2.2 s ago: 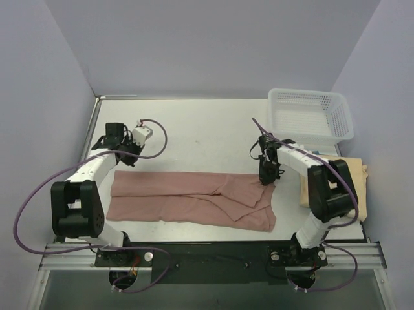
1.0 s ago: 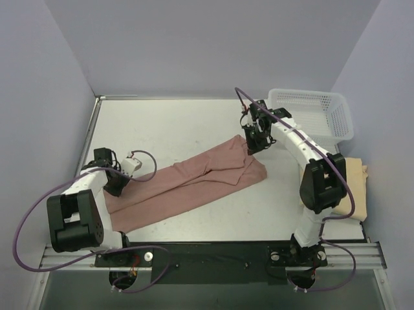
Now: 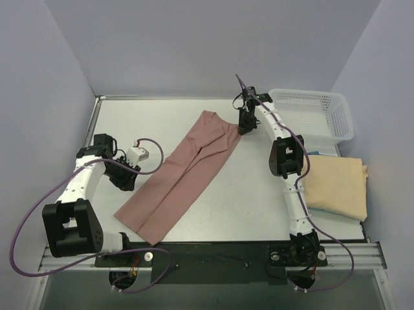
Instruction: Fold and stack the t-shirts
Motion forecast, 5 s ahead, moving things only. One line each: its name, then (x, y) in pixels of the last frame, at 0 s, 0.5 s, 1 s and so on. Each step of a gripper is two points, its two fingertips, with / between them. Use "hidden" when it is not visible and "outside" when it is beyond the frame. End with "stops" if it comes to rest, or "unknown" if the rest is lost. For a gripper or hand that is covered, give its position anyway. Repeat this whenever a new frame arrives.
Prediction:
pink t-shirt: (180, 176) (183, 175) (184, 175) (196, 168) (197, 167) (197, 167) (197, 167) (197, 168) (202, 154) (203, 149) (203, 149)
robot's left gripper: (129, 184)/(134, 189) (128, 196)/(133, 200) (133, 208)/(137, 212) (148, 199)/(149, 216) (154, 206)/(151, 223) (150, 209)/(142, 225) (150, 213)/(149, 214) (148, 217)/(148, 217) (167, 165)/(167, 165) (178, 146)/(178, 146) (179, 139)/(180, 150)
robot's right gripper: (241, 134)/(243, 134) (239, 125)/(246, 127) (240, 130)/(243, 131) (238, 114)/(239, 115) (231, 108)/(246, 117) (196, 179)/(203, 161) (196, 238)/(190, 217) (189, 232)/(188, 230) (206, 185)/(207, 183) (215, 158)/(216, 157) (220, 160)/(224, 158)

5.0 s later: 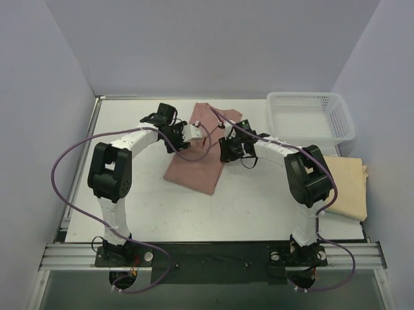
pink t-shirt: (203, 149) (203, 149) (205, 148) (204, 151) (201, 169) (194, 203) (197, 197) (195, 190) (191, 185) stops
robot's left gripper: (179, 138)/(180, 150) (165, 139)/(166, 151) (169, 171)/(165, 184) (168, 176)/(168, 176) (161, 193)/(161, 193) (155, 210)/(155, 210) (168, 178)/(168, 178) (166, 168)/(166, 168) (159, 162)/(163, 168) (164, 155)/(165, 156) (170, 198)/(170, 198)
robot's right gripper: (222, 160)/(226, 157) (219, 172)/(226, 162) (210, 198)/(211, 187) (209, 191)/(209, 189) (211, 211)/(211, 209) (218, 232)/(218, 230) (227, 184)/(228, 182) (219, 167)/(220, 166) (212, 161)/(216, 158) (214, 156)/(216, 156) (215, 202)/(217, 202)

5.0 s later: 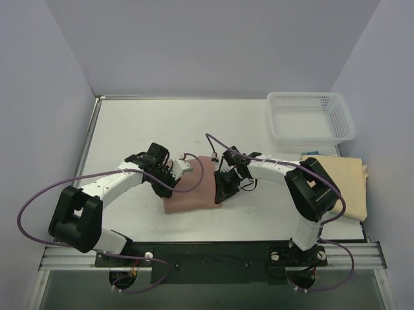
pink t-shirt: (190, 185) (190, 185) (190, 185) (196, 187) (222, 194) (272, 191) (316, 187) (329, 182) (339, 183) stops
robot's left gripper: (170, 196)/(171, 196) (166, 195)/(167, 198) (171, 206)/(170, 214) (170, 205)/(169, 213) (159, 170)/(166, 188) (159, 169)/(166, 188) (158, 168)/(166, 187) (157, 167)/(165, 186) stops
robot's right gripper: (215, 202)/(216, 202) (215, 182)/(226, 183) (203, 176)/(210, 180) (205, 182)/(206, 183) (236, 184)/(238, 183) (293, 181)/(296, 180) (324, 166)/(327, 165) (345, 164)/(348, 163) (360, 172)/(364, 171) (356, 174)/(387, 167) (328, 151)/(360, 146)

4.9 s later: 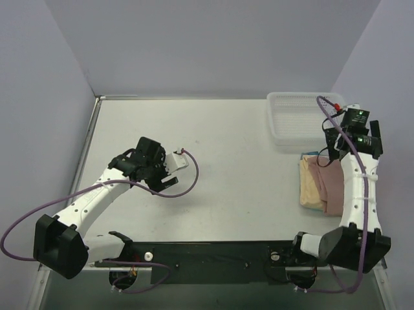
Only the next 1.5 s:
robot's left gripper: (155, 168)/(163, 187) (147, 168)/(162, 184) (124, 172)/(145, 177) (123, 174)/(144, 176)
robot's right gripper: (341, 155)/(374, 151) (262, 163)/(287, 154) (248, 180)/(269, 170) (253, 178)/(275, 169)

